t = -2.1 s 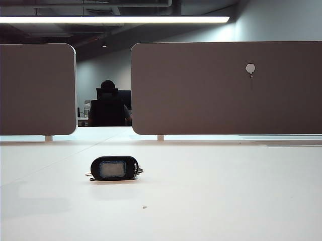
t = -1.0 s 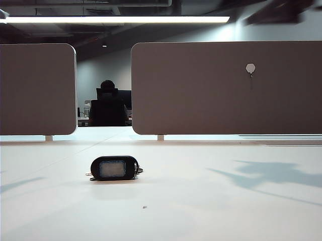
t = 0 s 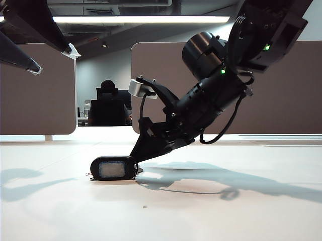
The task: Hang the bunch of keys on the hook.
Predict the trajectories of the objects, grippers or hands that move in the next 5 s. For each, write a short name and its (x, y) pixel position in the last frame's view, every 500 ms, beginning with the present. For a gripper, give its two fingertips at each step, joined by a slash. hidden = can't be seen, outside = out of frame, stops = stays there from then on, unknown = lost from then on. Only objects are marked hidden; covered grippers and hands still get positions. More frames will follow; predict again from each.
bunch of keys with black fob: (115, 169) (115, 169) (114, 169) (113, 169) (116, 163) (137, 118) (185, 48) (252, 49) (247, 90) (253, 94) (255, 96)
robot's left gripper: (42, 71)/(71, 53) (39, 74)/(69, 57) (36, 79)/(66, 62) (34, 82)/(64, 64) (33, 84)/(63, 66) (36, 80)/(66, 63) (70, 14)/outside (110, 3)/outside (118, 37)/(144, 21) stops
robot's right gripper: (127, 162)/(150, 154) (126, 155)/(145, 148) (130, 165)/(142, 160) (123, 170)/(133, 166) (128, 165)/(129, 165) (134, 78)/(136, 79) (199, 2)/(201, 2) (245, 30)/(247, 30) (251, 70)/(252, 70) (251, 74)/(252, 74) (256, 74)/(258, 74)

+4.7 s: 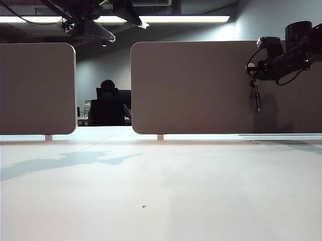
robot's left gripper: (116, 37)/(143, 23) (116, 37)/(143, 24) (115, 42)/(142, 28) (114, 44)/(142, 31) outside outside outside outside outside outside outside
robot's right gripper: (254, 75)/(255, 75) (257, 76)/(258, 76) (257, 80)/(260, 80) (257, 78)/(266, 78) (258, 62)/(260, 62) outside outside outside outside outside outside

